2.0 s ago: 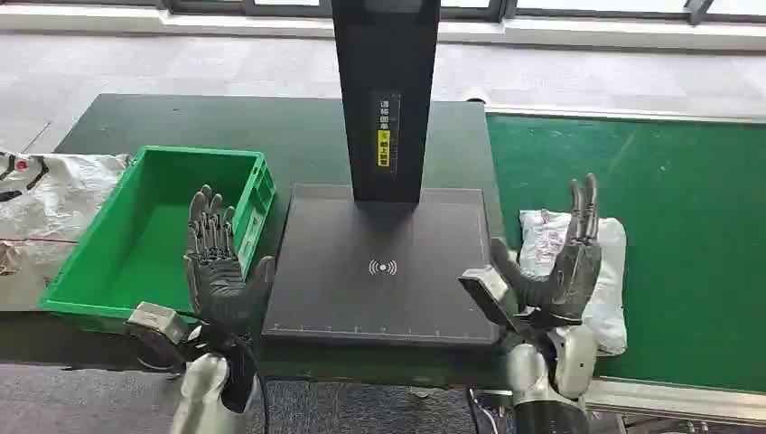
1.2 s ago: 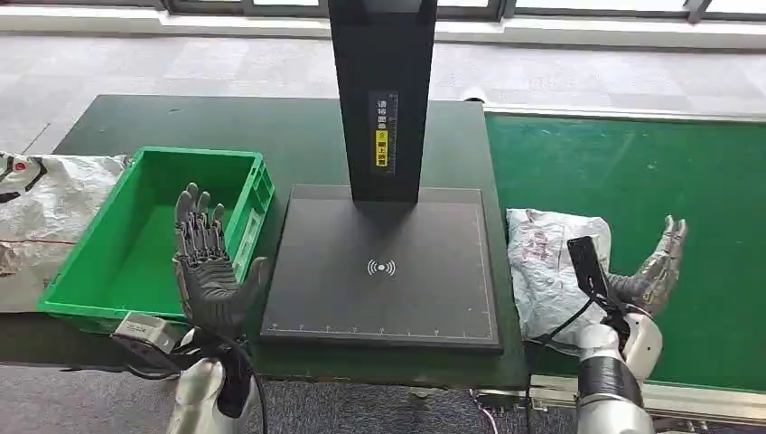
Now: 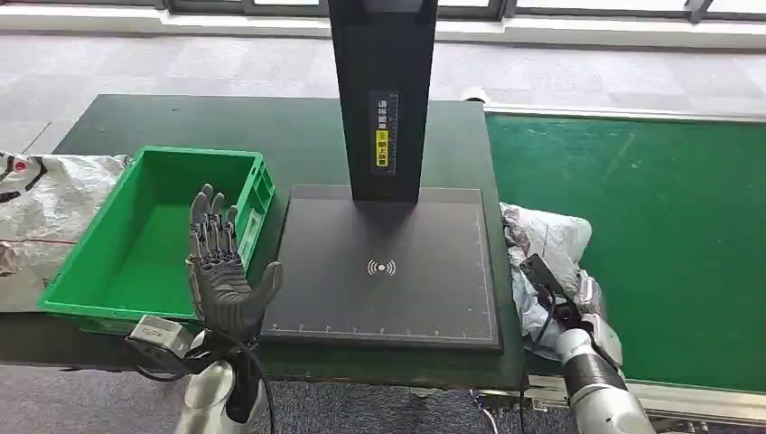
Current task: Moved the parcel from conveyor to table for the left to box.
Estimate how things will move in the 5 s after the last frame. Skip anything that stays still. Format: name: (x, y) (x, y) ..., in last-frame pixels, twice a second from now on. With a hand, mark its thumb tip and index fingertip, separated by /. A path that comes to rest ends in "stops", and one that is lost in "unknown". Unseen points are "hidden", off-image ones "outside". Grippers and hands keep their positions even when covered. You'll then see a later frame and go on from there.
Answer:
grey plastic parcel: (549, 278) (551, 276) (521, 252) (492, 229) (459, 215) (422, 242) (414, 262) (412, 268) stops
white parcel with red print: hidden hidden hidden hidden (762, 245) (760, 260) (759, 270) (757, 276) (757, 282) (758, 289) (756, 293)
left robot hand: (275, 266)/(232, 210) (273, 269)/(229, 213) (272, 270)/(227, 216) (270, 272)/(226, 218) (271, 273)/(226, 219) (277, 270)/(233, 217) (281, 264)/(238, 210) (281, 264)/(237, 211) (322, 269)/(279, 208) (389, 278)/(349, 202) (415, 285)/(410, 226)
right robot hand: (539, 271)/(574, 266) (530, 252)/(571, 261) (517, 244)/(554, 240) (504, 236)/(537, 219) (483, 232)/(512, 203) (441, 241)/(465, 213) (429, 253)/(455, 220) (428, 257)/(477, 199) (474, 247)/(568, 189) (553, 226)/(704, 187) (561, 221)/(725, 184)

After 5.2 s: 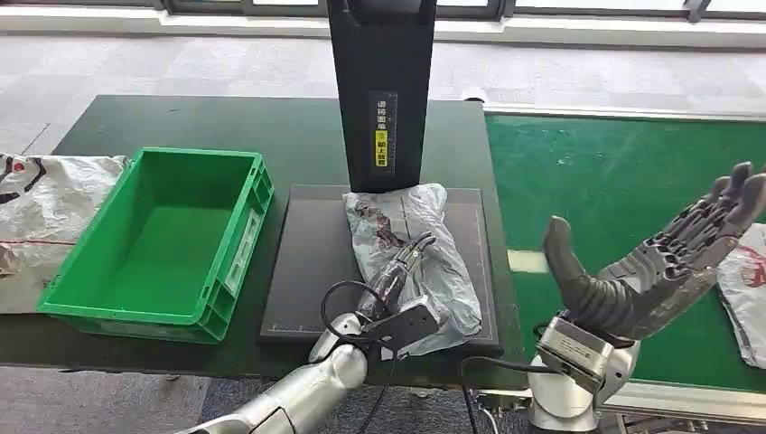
grey plastic parcel: (413, 270) (413, 267) (412, 264) (405, 257) (371, 234) (336, 211) (296, 192) (248, 181) (212, 180) (186, 181) (163, 185)
white parcel with red print: (755, 294) (751, 294) (748, 295) (742, 295) (732, 294) (722, 294) (713, 294) (705, 293) (697, 293) (690, 293) (681, 293)
left robot hand: (421, 288)/(433, 239) (423, 289)/(431, 252) (426, 290)/(428, 266) (419, 284)/(416, 268) (375, 250)/(368, 226) (332, 216)/(319, 184) (286, 192)/(267, 155) (237, 182)/(212, 149) (193, 180)/(160, 151) (151, 186)/(108, 160) (118, 192)/(69, 172)
right robot hand: (558, 221)/(722, 182) (558, 221)/(723, 182) (559, 221)/(723, 182) (559, 222)/(723, 183) (556, 223)/(718, 185) (554, 225)/(713, 187) (553, 225)/(710, 188) (551, 225)/(705, 189) (545, 225)/(694, 189) (541, 225)/(684, 189) (541, 226)/(680, 192)

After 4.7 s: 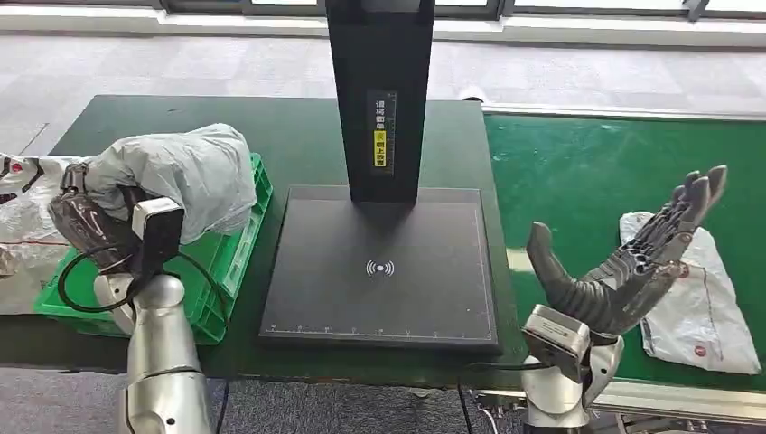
grey plastic parcel: (170, 181) (159, 188) (156, 189) (142, 192) (115, 201) (117, 214) (150, 220) (183, 227) (204, 231) stops
white parcel with red print: (686, 293) (677, 293) (668, 291) (659, 290) (649, 290) (640, 289) (631, 288) (622, 287) (613, 286) (603, 285) (594, 285)
left robot hand: (128, 189)/(81, 167) (111, 194)/(61, 175) (105, 195)/(55, 177) (92, 199)/(41, 182) (75, 207)/(21, 192) (93, 208)/(32, 191) (112, 200)/(46, 183) (130, 192)/(61, 174) (135, 191)/(74, 167) (117, 207)/(92, 165) (101, 227)/(97, 162)
right robot hand: (539, 225)/(680, 191) (542, 227)/(680, 193) (541, 227)/(677, 193) (541, 228)/(675, 195) (543, 228)/(677, 197) (543, 229)/(677, 198) (538, 231)/(669, 200) (534, 232)/(662, 203) (532, 234)/(657, 205) (549, 238)/(666, 205) (572, 248)/(674, 217)

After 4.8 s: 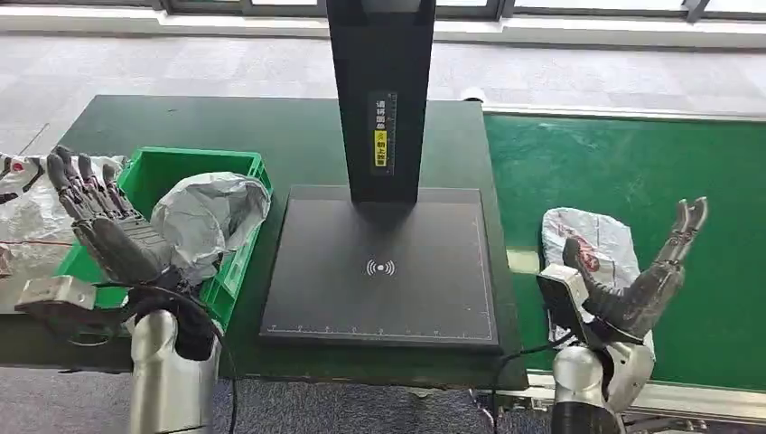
white parcel with red print: (597, 285) (589, 284) (580, 283) (570, 283) (561, 284) (575, 266) (594, 237) (577, 210) (439, 234) (413, 253) (406, 274)
crumpled white parcel: hidden hidden hidden hidden (764, 221) (764, 236) (763, 255) (761, 271) (760, 276) stops
left robot hand: (103, 222)/(108, 168) (99, 234)/(81, 153) (94, 247)/(53, 138) (97, 250)/(52, 135) (102, 252)/(56, 134) (101, 253)/(53, 135) (100, 254)/(51, 135) (102, 253)/(55, 136) (107, 255)/(63, 137) (112, 254)/(68, 136) (117, 253)/(73, 134)
right robot hand: (571, 242)/(682, 204) (573, 257)/(662, 237) (574, 273)/(641, 269) (575, 285)/(623, 286) (577, 297)/(605, 298) (595, 287)/(618, 282) (617, 272)/(637, 261) (608, 258)/(622, 244) (489, 248)/(494, 231) (455, 252)/(458, 237) (439, 267)/(443, 253)

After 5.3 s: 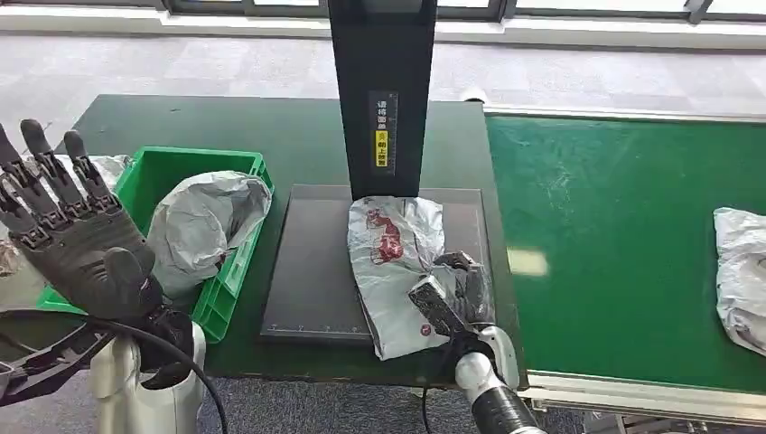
white parcel with red print: (406, 277) (409, 282) (409, 282) (409, 282) (409, 282) (409, 282) (406, 282) (401, 283) (395, 270) (360, 231) (215, 168)
crumpled white parcel: (754, 281) (752, 282) (747, 283) (740, 283) (734, 284) (727, 284) (719, 284) (710, 284) (701, 284) (691, 283) (680, 282)
left robot hand: (116, 253)/(72, 134) (119, 252)/(73, 135) (272, 255)/(227, 151) (349, 263)/(314, 173) (374, 273)/(355, 200) (398, 283)/(397, 227) (399, 280)/(400, 239) (393, 274)/(392, 247) (386, 256)/(383, 237) (346, 218)/(339, 199) (188, 170)/(164, 151)
right robot hand: (436, 271)/(440, 258) (454, 265)/(525, 209) (584, 262)/(696, 269) (629, 258)/(764, 285) (616, 255)/(763, 270) (602, 252)/(762, 256) (590, 251)/(757, 241) (579, 249)/(751, 225) (572, 248)/(748, 216) (574, 248)/(749, 217) (581, 249)/(756, 222)

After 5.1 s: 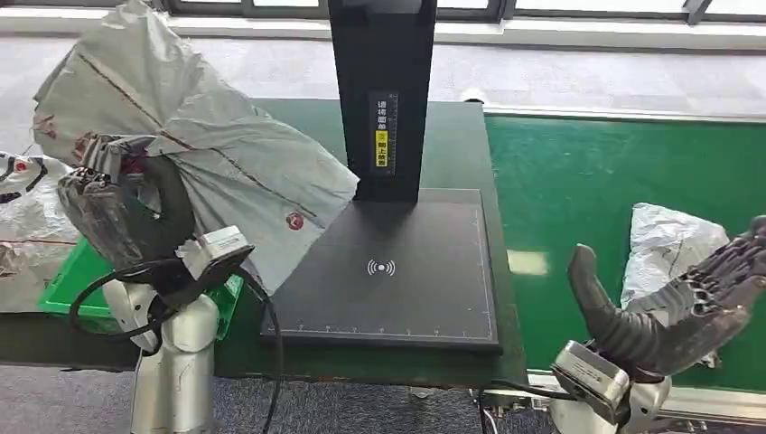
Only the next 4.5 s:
white parcel with red print: (186, 156) (180, 162) (186, 170) (184, 180) (175, 190) (168, 198) stops
crumpled white parcel: (677, 282) (667, 281) (658, 281) (648, 280) (638, 280) (629, 279) (621, 278) (613, 277) (604, 276) (594, 275)
left robot hand: (157, 161)/(129, 141) (146, 144)/(124, 129) (159, 150)/(144, 133) (159, 162)/(142, 146) (148, 179)/(127, 166) (133, 189)/(105, 182) (95, 177)/(54, 180) (57, 164)/(2, 177) (74, 172)/(2, 195) (162, 202)/(75, 166)
right robot hand: (583, 249)/(758, 223) (586, 249)/(761, 225) (578, 249)/(751, 220) (569, 248)/(735, 217) (559, 247)/(716, 216) (552, 247)/(701, 215) (556, 249)/(702, 219) (559, 251)/(703, 223) (593, 262)/(736, 233) (618, 276)/(740, 243)

